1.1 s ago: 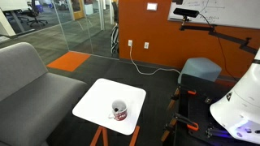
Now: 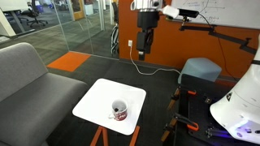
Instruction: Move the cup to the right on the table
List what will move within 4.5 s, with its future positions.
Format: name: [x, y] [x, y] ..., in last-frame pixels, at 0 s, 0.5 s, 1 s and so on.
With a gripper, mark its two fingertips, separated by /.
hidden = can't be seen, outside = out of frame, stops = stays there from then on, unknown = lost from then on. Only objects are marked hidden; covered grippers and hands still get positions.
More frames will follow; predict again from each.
red and white mug: [119, 110] [119, 110] [119, 110] [119, 110] [119, 110] [114, 106] [116, 100] [122, 94] [128, 88] [128, 90]
marker with black cap: [119, 111] [119, 111] [119, 111] [119, 111] [119, 111] [113, 104] [115, 97] [121, 92] [127, 86] [127, 89]
gripper: [147, 53]/[141, 59] [135, 85]/[128, 94] [124, 91]/[117, 100] [123, 97]/[117, 104] [120, 100]/[118, 103] [117, 99]/[116, 100] [120, 85]/[119, 86] [131, 80]/[130, 80] [132, 82]/[131, 82] [132, 83]/[131, 84]

